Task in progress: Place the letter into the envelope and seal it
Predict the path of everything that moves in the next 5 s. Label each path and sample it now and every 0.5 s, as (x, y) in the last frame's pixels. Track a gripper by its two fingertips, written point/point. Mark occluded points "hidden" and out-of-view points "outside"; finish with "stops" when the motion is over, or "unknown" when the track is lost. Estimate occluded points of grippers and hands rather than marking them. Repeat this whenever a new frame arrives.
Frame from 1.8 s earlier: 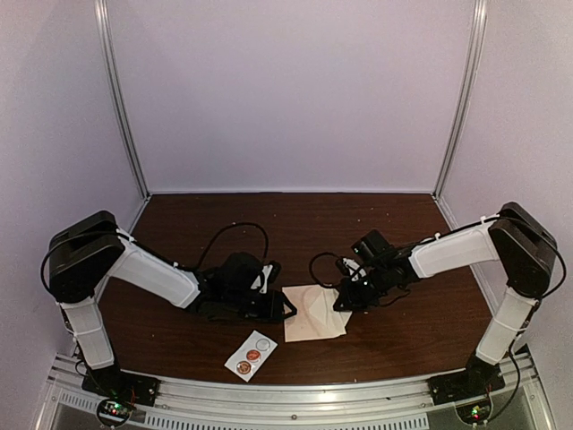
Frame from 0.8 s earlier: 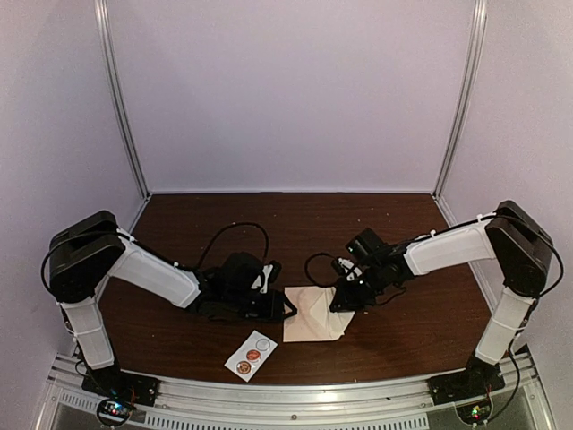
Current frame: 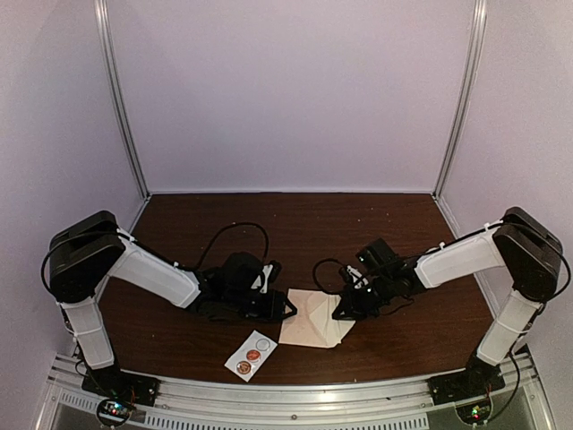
folded cream letter: (320, 318) (312, 315) (311, 313) stops
robot's right gripper: (333, 317)/(333, 317) (326, 312)/(326, 312) (324, 308)/(328, 309) (333, 310)/(338, 310) (330, 309)/(331, 309) (330, 312)/(331, 312) (327, 312)/(327, 312) (326, 312)/(327, 312) (337, 289)/(348, 291) (347, 294)/(362, 297) (357, 303)/(364, 304)

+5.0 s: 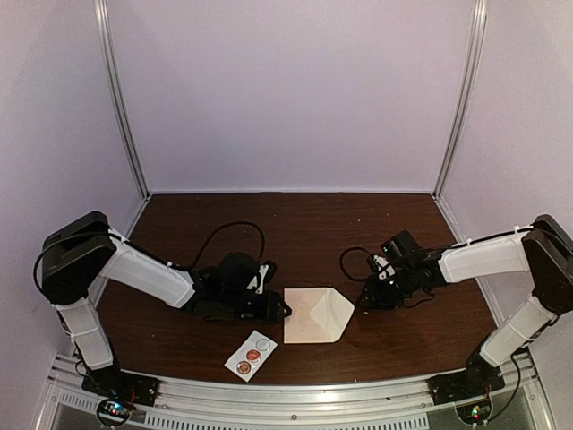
white sticker sheet: (251, 356) (251, 356) (251, 356) (251, 356) (251, 356) (251, 356) (251, 356) (250, 353) (252, 333) (252, 325) (252, 325)
red round seal sticker: (253, 356) (253, 356) (253, 356) (253, 356) (253, 356) (253, 356) (253, 356) (252, 353) (255, 332) (255, 324) (255, 324)
robot's left gripper: (279, 312)/(291, 312) (282, 313)/(293, 312) (284, 313)/(294, 312) (284, 313)/(294, 312) (261, 304)/(274, 304) (233, 333)/(246, 334) (231, 334)/(244, 335) (227, 332)/(240, 333) (227, 338)/(239, 338) (229, 322)/(241, 320) (230, 328)/(243, 326)
robot's right gripper: (357, 303)/(364, 304) (347, 309)/(352, 310) (314, 312)/(317, 312) (308, 315)/(310, 316) (318, 302)/(323, 303) (298, 297)/(309, 298) (257, 342)/(267, 342) (255, 345)/(265, 345) (255, 316)/(265, 315) (265, 310)/(276, 311) (263, 315)/(275, 317)

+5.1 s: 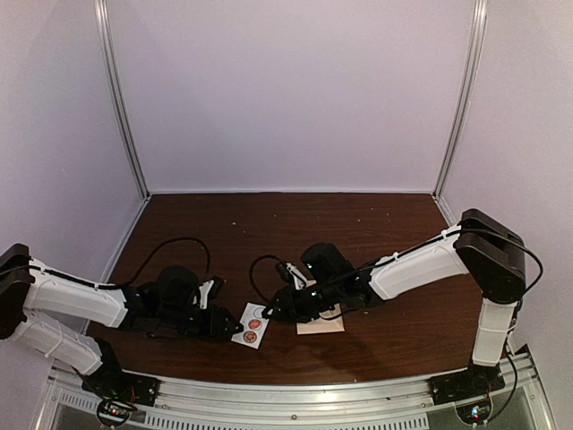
white sticker sheet: (252, 325) (254, 325) (262, 325) (268, 325) stops
red round seal sticker: (255, 324) (257, 324) (264, 324) stops
robot's left gripper: (230, 330)/(243, 328) (232, 335)/(245, 333) (248, 340)/(259, 339) (254, 326)/(264, 325) (259, 312)/(269, 311) (260, 318)/(267, 317) (259, 321)/(264, 321) stops
robot's right gripper: (263, 315)/(274, 317) (263, 314)/(274, 317) (267, 314)/(278, 317) (275, 316)/(284, 318) (275, 320)/(282, 322) stops

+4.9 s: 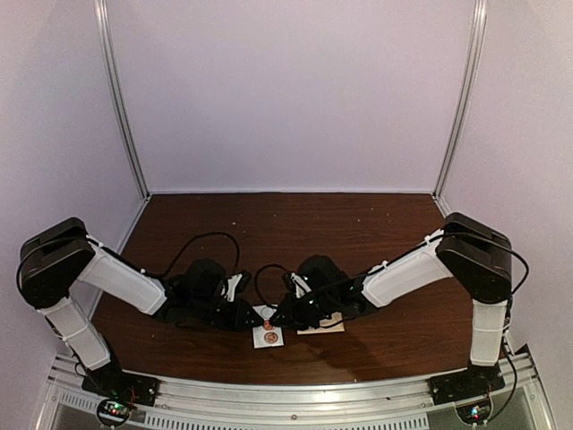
robot's right gripper: (271, 321)/(276, 323) (272, 322)/(276, 323) (269, 322)/(272, 323) (270, 323)/(270, 323) (263, 311)/(263, 311) (267, 308)/(273, 309) (267, 316)/(273, 318) (266, 320)/(270, 321) (267, 322)/(271, 322) (268, 321)/(268, 321) (262, 316)/(262, 316)

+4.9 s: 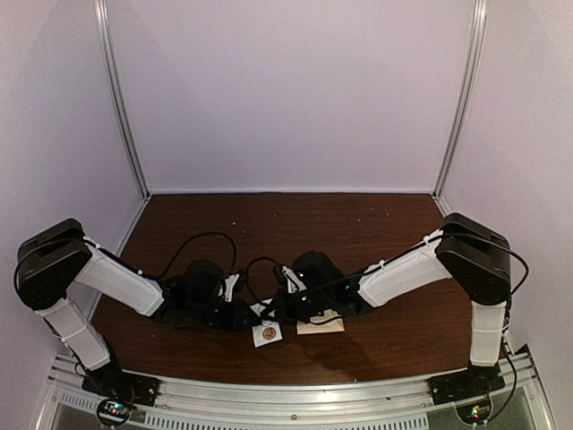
white sticker sheet: (265, 323) (261, 313) (256, 302) (254, 297) (252, 297) (250, 301) (244, 311) (243, 323) stops
red round seal sticker: (266, 317) (261, 308) (257, 298) (254, 294) (253, 293) (253, 289) (274, 268) (335, 253) (357, 258) stops
robot's left gripper: (256, 321)/(260, 321) (249, 318)/(254, 317) (220, 282)/(236, 275) (234, 291)/(245, 284) (243, 285)/(244, 285) (242, 288)/(243, 288) (238, 298)/(240, 298) (215, 276)/(235, 275) (277, 274)/(290, 276) (299, 291)/(308, 293) (287, 305)/(295, 307)
robot's right gripper: (262, 316)/(262, 316) (261, 306)/(261, 306) (260, 295)/(260, 295) (256, 288)/(256, 288) (257, 289)/(257, 289) (259, 286)/(259, 286) (277, 268)/(277, 268) (340, 251)/(340, 251) (363, 257)/(363, 257) stops

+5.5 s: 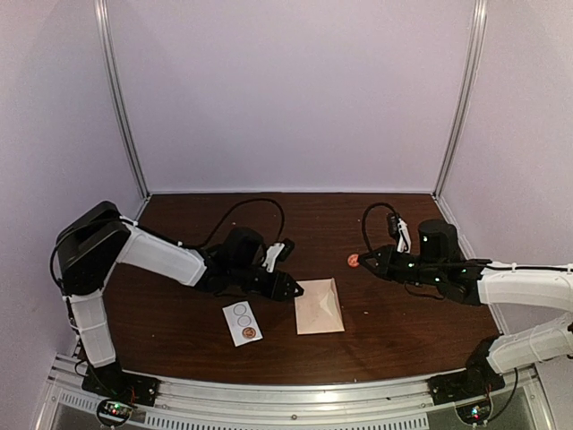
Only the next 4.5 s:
peach envelope: (318, 307) (314, 311) (304, 319) (301, 329) stops
red round seal sticker: (354, 260) (354, 260) (354, 260) (353, 260) (352, 261) (349, 266) (343, 281) (319, 309) (310, 318) (301, 325)
robot's left gripper: (294, 291)/(302, 293) (304, 293)/(312, 295) (282, 317)/(291, 320) (291, 298)/(300, 300) (294, 290)/(300, 291) (294, 305)/(299, 307) (293, 317)/(297, 319) stops
robot's right gripper: (359, 259)/(359, 259) (359, 258)/(359, 258) (359, 258)/(359, 258) (358, 258)/(358, 258) (357, 259)/(357, 259) (355, 264)/(355, 264) (348, 279)/(348, 279) (324, 307)/(324, 307) (308, 318)/(308, 318) (304, 322)/(304, 322)

